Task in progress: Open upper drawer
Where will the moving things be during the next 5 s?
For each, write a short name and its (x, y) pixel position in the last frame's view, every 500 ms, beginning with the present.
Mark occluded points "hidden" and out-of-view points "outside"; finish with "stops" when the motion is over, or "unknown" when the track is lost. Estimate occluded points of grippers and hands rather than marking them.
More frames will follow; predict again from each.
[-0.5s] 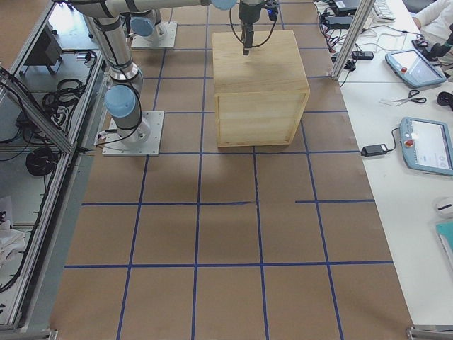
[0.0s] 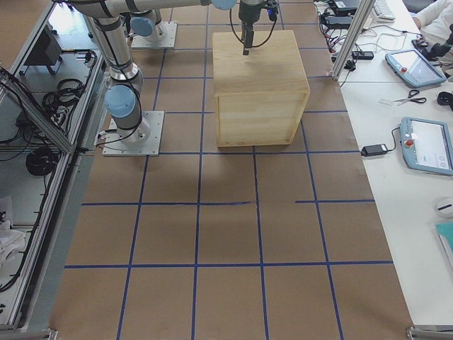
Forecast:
wooden drawer: hidden hidden hidden hidden hidden hidden hidden (252, 42) (251, 32) (250, 27) (250, 27)

